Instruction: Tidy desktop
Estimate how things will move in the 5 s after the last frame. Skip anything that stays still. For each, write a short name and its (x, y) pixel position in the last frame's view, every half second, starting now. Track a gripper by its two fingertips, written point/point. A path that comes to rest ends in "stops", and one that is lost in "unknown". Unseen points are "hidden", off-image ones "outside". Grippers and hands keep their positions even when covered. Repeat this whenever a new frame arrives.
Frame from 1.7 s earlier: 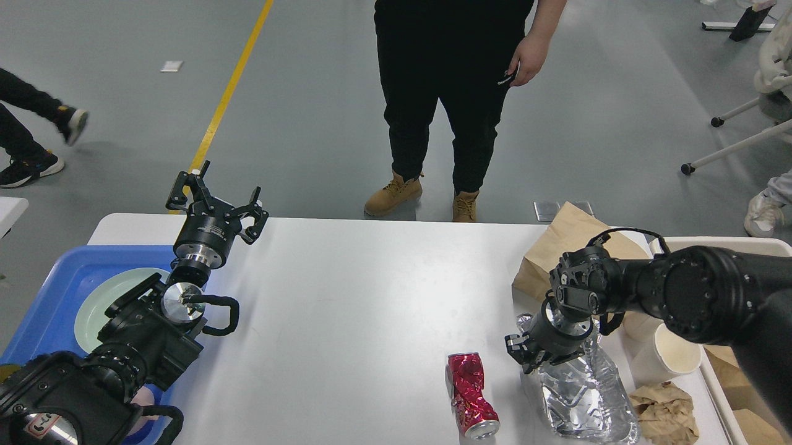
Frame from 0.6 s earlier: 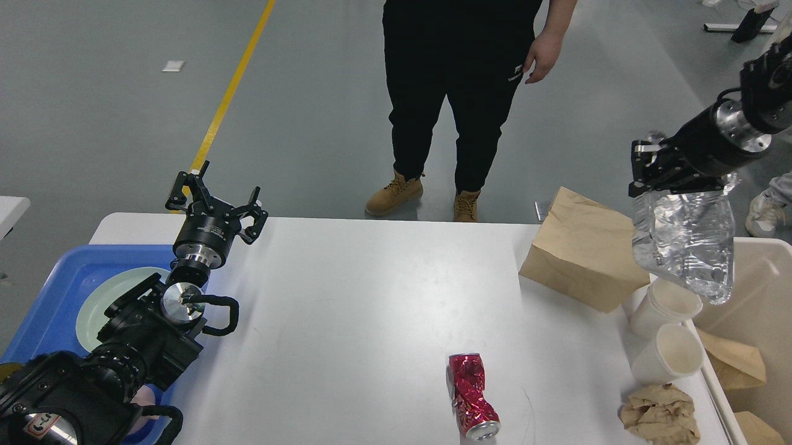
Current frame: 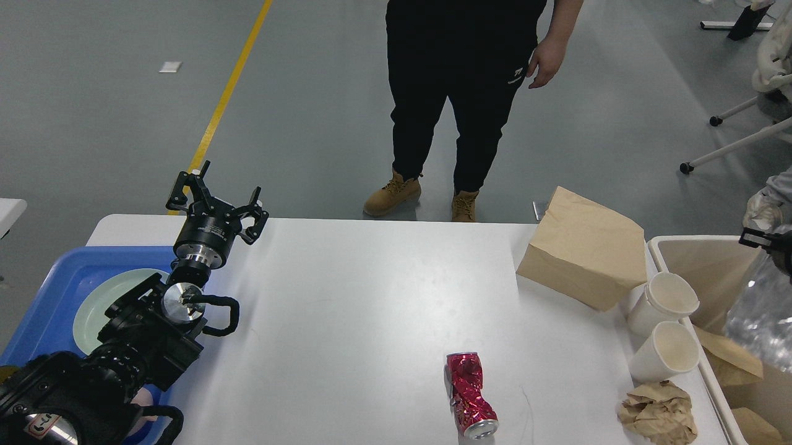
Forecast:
aluminum foil tray: (765, 315) (753, 343) (741, 370) (736, 381) stops
white paper cup: (667, 354) (667, 354) (667, 354) (667, 354) (667, 354) (667, 354) (667, 354) (670, 354) (698, 322) hidden hidden
robot's right gripper: (744, 230)/outside (714, 207)/(770, 222) (598, 196)/(655, 205) (623, 232)/(681, 249) (672, 308)/(729, 339) (665, 346)/(720, 381) (688, 364)/(706, 376) (695, 376)/(695, 376) (728, 346)/(728, 346) (762, 260)/(762, 260) outside

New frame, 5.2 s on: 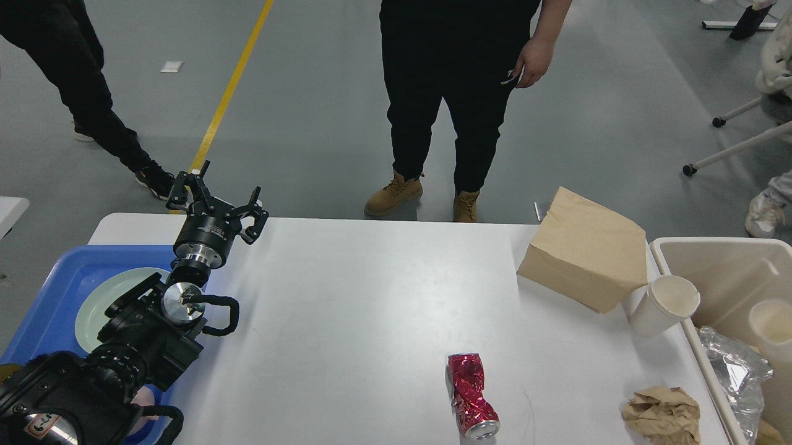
white paper cup: (772, 328) (733, 366) stops
white paper cup: (663, 305) (663, 305) (663, 305) (663, 305) (663, 305) (663, 305) (683, 278) (703, 250) (750, 195) (767, 287) (725, 321)
robot's right gripper: outside (742, 252)/outside (603, 156)/(657, 176) (662, 236)/(720, 254) (683, 298)/(739, 318) (684, 296)/(729, 313) (699, 315)/(699, 315) (735, 277)/(735, 277) (775, 146)/(775, 146) outside (726, 208)/(778, 231)

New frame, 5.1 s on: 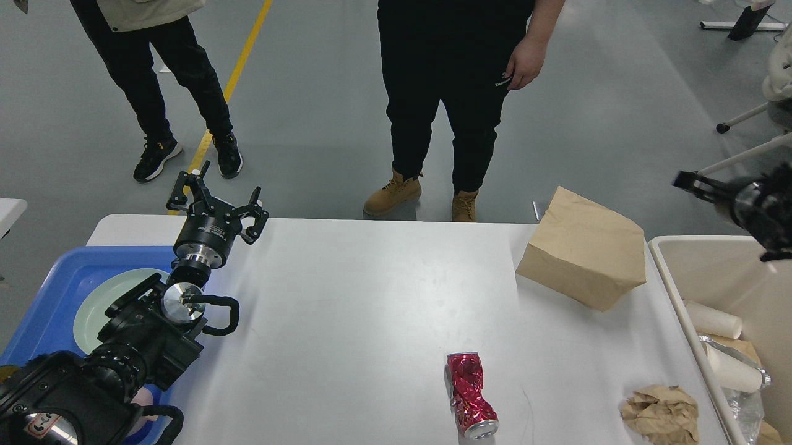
brown paper bag: (584, 250) (584, 250) (584, 250) (584, 250) (584, 250) (584, 250) (576, 251) (577, 221) (612, 172) (729, 200) (760, 330)
robot's right gripper: (679, 178)/(730, 197) (501, 127)/(554, 133) (554, 162)/(605, 175) (621, 220)/(663, 245) (615, 243)/(652, 271) (613, 245)/(643, 272) (618, 273)/(618, 273) (606, 242)/(606, 242) (659, 119)/(659, 119) outside outside

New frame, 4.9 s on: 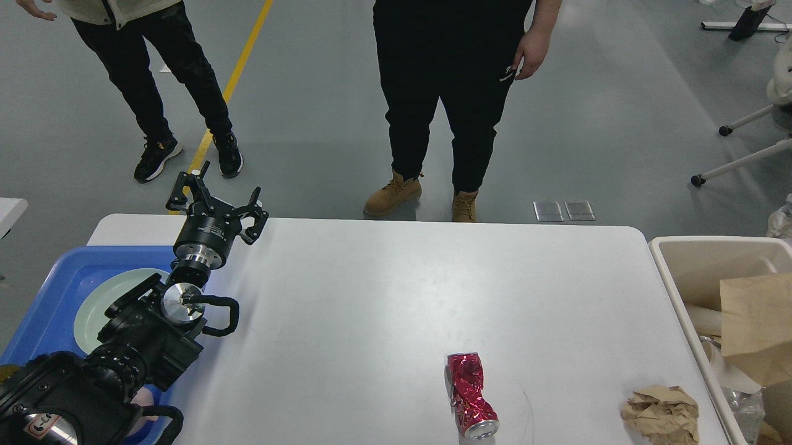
brown paper bag: (762, 328) (752, 341) (749, 352) (751, 368) (752, 377) stops
robot's right gripper: outside (765, 272)/outside (570, 196)/(616, 210) (526, 200)/(584, 210) (551, 260)/(609, 264) (506, 326)/(558, 333) (477, 364)/(527, 371) (464, 389)/(513, 394) (460, 389)/(508, 395) (487, 374)/(506, 376) (520, 366)/(520, 366)

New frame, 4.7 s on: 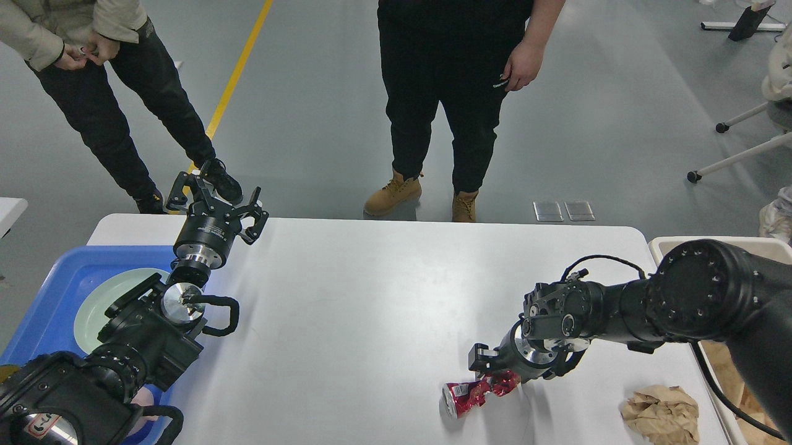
crushed red can: (481, 391) (488, 394) (493, 397) (493, 397) (493, 397) (493, 397) (493, 397) (493, 396) (496, 379) (539, 284) (633, 155)
robot's right gripper: (502, 380)/(502, 380) (531, 347)/(532, 347) (528, 261)/(575, 278) (546, 183)/(600, 205) (504, 344)/(545, 386) (491, 371)/(520, 419) (486, 374)/(509, 420) (494, 379)/(513, 416) (497, 380)/(509, 401) (543, 276)/(553, 296) (662, 111)/(669, 136)

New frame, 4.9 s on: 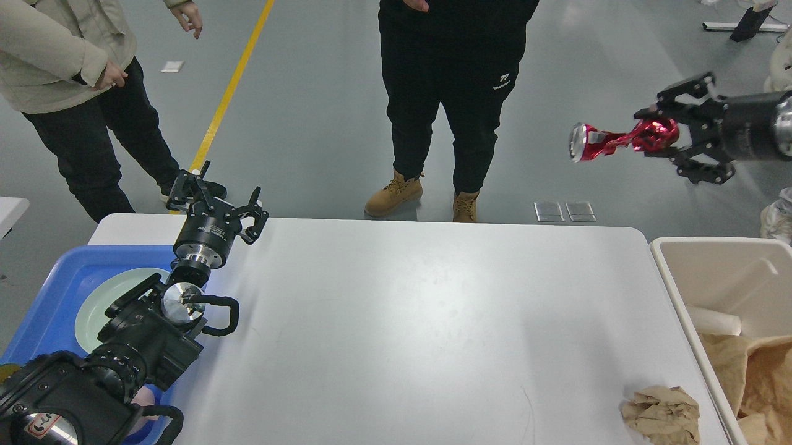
crushed red can: (625, 138) (676, 237) (720, 324) hidden hidden hidden hidden hidden hidden hidden hidden
crumpled brown paper: (661, 414) (661, 414) (661, 414) (661, 414) (661, 414) (661, 414) (661, 414) (666, 418) (663, 379) (657, 328) (680, 237)
robot's right gripper: (637, 120)/(644, 145) outside outside (693, 196)/(742, 226) (654, 237)/(719, 253) (672, 338)/(735, 360) (653, 396)/(712, 424) (647, 407)/(701, 435) (672, 425)/(672, 425) (663, 379)/(663, 379) (681, 180)/(681, 180)

